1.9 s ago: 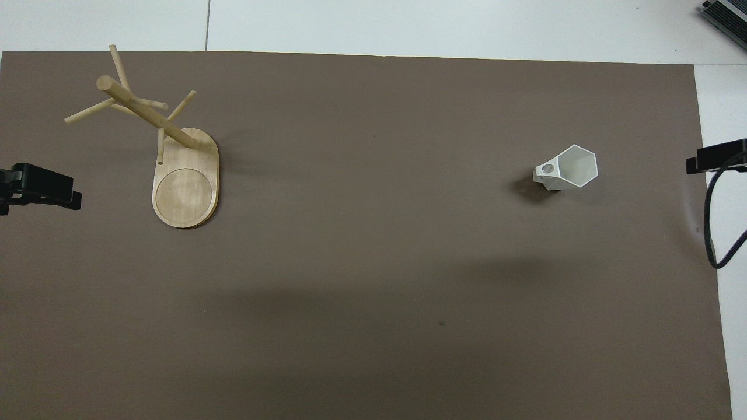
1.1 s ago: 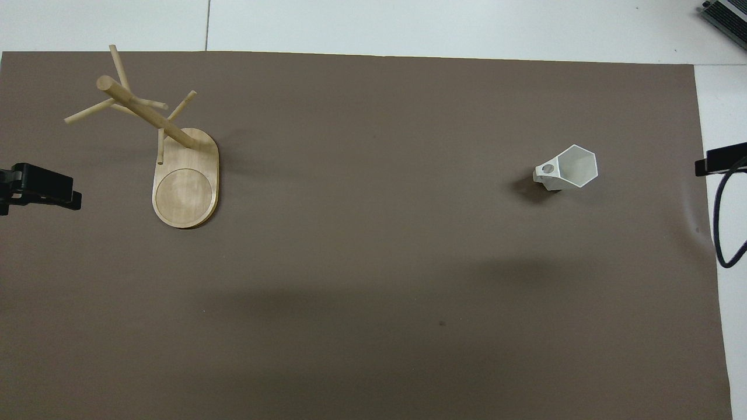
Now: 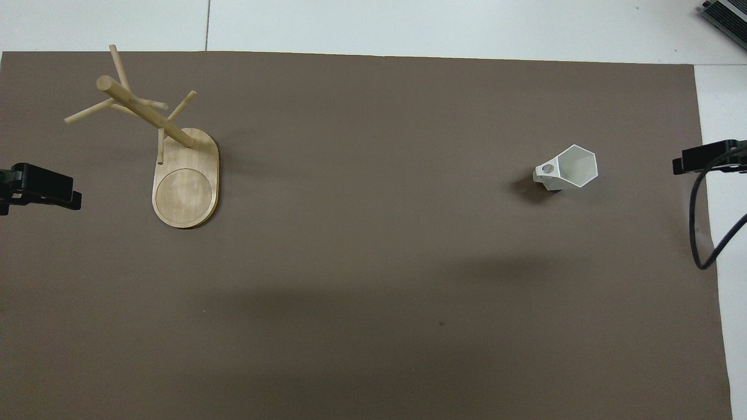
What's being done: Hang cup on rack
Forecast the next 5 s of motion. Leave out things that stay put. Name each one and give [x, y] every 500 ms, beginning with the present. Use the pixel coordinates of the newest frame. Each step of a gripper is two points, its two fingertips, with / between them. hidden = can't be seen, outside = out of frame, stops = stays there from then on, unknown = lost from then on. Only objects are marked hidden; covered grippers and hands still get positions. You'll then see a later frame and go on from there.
white faceted cup: [566, 169] [566, 169] [566, 169] [566, 169] [566, 169] [566, 169] [566, 169] [566, 169] [566, 169] [565, 167] [557, 157]
robot's right gripper: [743, 166]/[680, 166] [746, 166]/[684, 167] outside/[684, 167] [725, 155]/[663, 158] [680, 150]/[627, 152] [634, 144]/[589, 146] [621, 151]/[578, 153] [614, 159]/[573, 161] [610, 158]/[574, 161] [595, 159]/[580, 160] [586, 156]/[581, 157]

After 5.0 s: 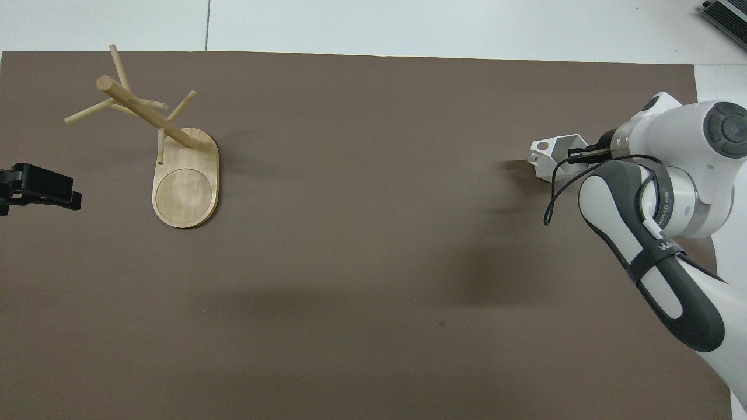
white faceted cup: [558, 157] [528, 137] [457, 105] [364, 105] [316, 121] [310, 122] [294, 153] [285, 155] [281, 150] [272, 150] [265, 151]
robot's left gripper: [72, 201]/[4, 207] [72, 201]/[4, 207] [72, 201]/[4, 207] [72, 201]/[4, 207] [77, 201]/[9, 207] [101, 177]/[40, 208] [139, 140]/[107, 202] [188, 117]/[177, 182] [213, 136]/[209, 197] [226, 144]/[222, 205] [232, 143]/[229, 207]
robot's right gripper: [586, 156]/[582, 157] [562, 140]/[558, 140] [482, 113]/[478, 112] [389, 104]/[386, 104] [341, 124]/[338, 124] [341, 127]/[338, 126] [326, 151]/[322, 151] [316, 150]/[312, 151] [312, 144]/[309, 145] [303, 151]/[299, 152] [297, 146]/[293, 147]

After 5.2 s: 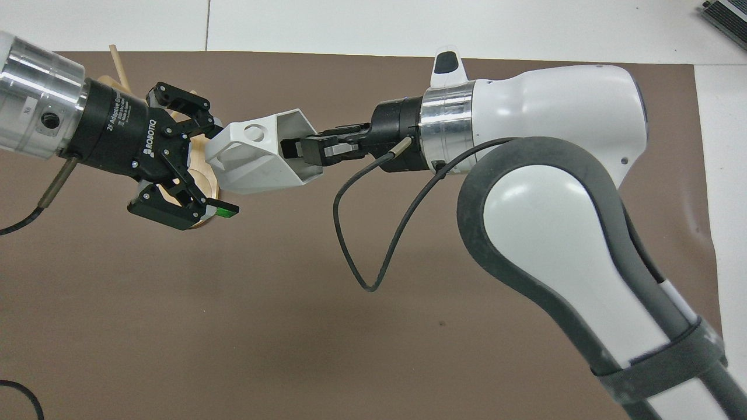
white faceted cup: [263, 152] [263, 152] [261, 152] [258, 150] [256, 140] [257, 122] [248, 116] [219, 106] [207, 99] [193, 94] [198, 97]
robot's left gripper: [235, 144]/[232, 208] [246, 145]/[246, 193] [244, 146]/[245, 195] [240, 143]/[242, 192] [237, 140]/[241, 188] [242, 121]/[252, 167] [226, 115]/[238, 160] [195, 104]/[211, 144] [182, 104]/[206, 138] [169, 103]/[197, 129] [178, 114]/[207, 133]
robot's right gripper: [297, 146]/[293, 147] [297, 147]/[293, 148] [295, 148]/[291, 150] [301, 145]/[286, 147] [324, 141]/[283, 144] [369, 115]/[334, 110] [460, 91]/[423, 88] [542, 107]/[496, 111] [643, 146]/[589, 148] [676, 163]/[617, 167] [726, 169]/[664, 166]

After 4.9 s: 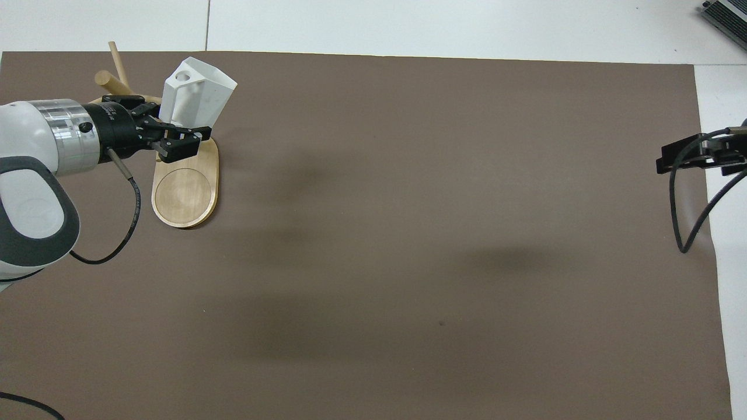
white faceted cup: [197, 96] [198, 104] [189, 103] [179, 102] [182, 111] [179, 113] [167, 113] stops
robot's left gripper: [176, 109]/[205, 129] [177, 118]/[206, 136] [169, 119]/[198, 135] [162, 120]/[192, 133] [165, 129]/[195, 138] [164, 133]/[193, 142] [141, 134]/[178, 149] [116, 130]/[155, 159] [112, 136]/[126, 191] [113, 142]/[88, 195] [100, 152]/[43, 175]
robot's right gripper: [725, 168]/[663, 166] [707, 165]/[645, 166] [697, 164]/[633, 166] stops

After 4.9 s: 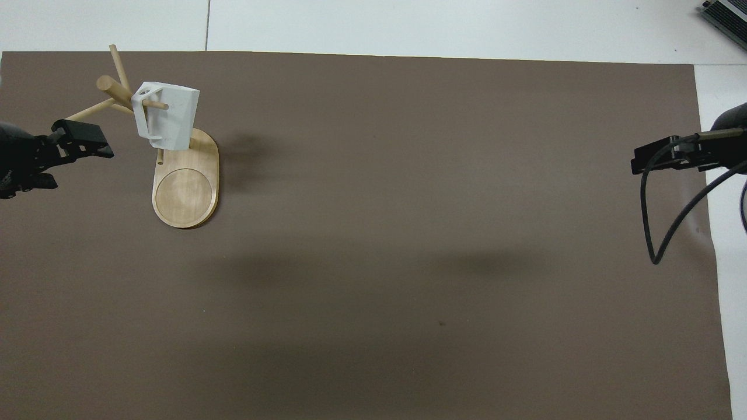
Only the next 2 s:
robot's left gripper: [104, 150]/[50, 179] [88, 168]/[22, 173] [79, 173]/[11, 169] [113, 183]/[46, 171] [101, 191]/[33, 178]

